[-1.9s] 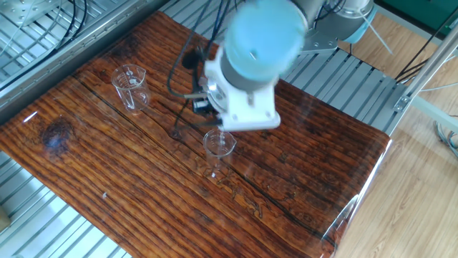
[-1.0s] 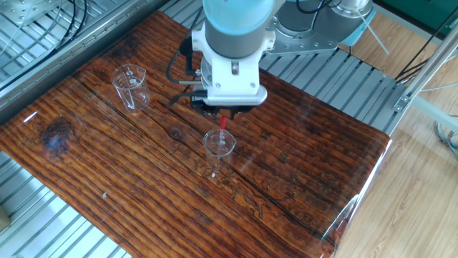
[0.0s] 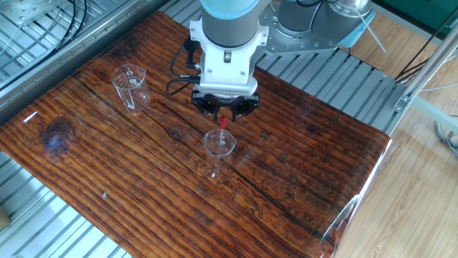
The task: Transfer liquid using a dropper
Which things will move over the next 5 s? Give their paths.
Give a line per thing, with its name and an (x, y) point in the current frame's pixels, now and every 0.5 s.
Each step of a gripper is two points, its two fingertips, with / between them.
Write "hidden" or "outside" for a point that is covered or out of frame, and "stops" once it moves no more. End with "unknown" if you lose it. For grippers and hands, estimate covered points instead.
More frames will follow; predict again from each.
gripper: (235, 117)/(217, 116) (234, 118)/(217, 117) (233, 119)/(216, 118) (233, 120)/(217, 119) (233, 121)/(217, 120) (233, 120)/(218, 119) (233, 120)/(218, 119) (233, 122)/(218, 121) (232, 123)/(218, 122) (231, 124)/(217, 124) (231, 126)/(216, 126)

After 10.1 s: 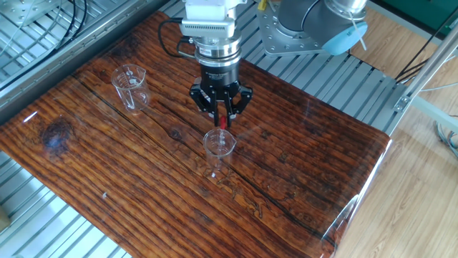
glass dropper with red bulb: (220, 143) (220, 143) (220, 143) (220, 143) (221, 143) (222, 142) (221, 138) (220, 134) (222, 132) stops
gripper: (232, 124)/(219, 123) (231, 124)/(219, 123) (231, 124)/(220, 124) (231, 125)/(220, 124) (230, 124)/(222, 124) (230, 124)/(223, 123) (227, 120)/(223, 120) (225, 116)/(224, 116) (227, 115)/(226, 115) stops

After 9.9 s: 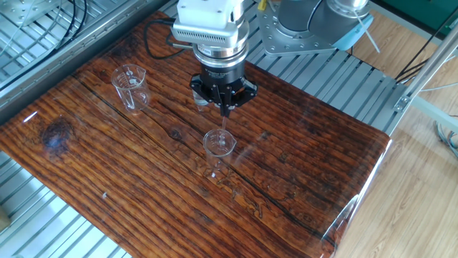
glass dropper with red bulb: (224, 129) (224, 130) (224, 132) (223, 135) (222, 139) (221, 141) stops
gripper: (228, 112)/(227, 112) (228, 113)/(227, 113) (228, 117)/(227, 117) (227, 119)/(226, 119) (226, 123)/(225, 123) (226, 125)/(225, 125) (226, 127)/(225, 127) (227, 127)/(224, 127) (231, 128)/(223, 127) stops

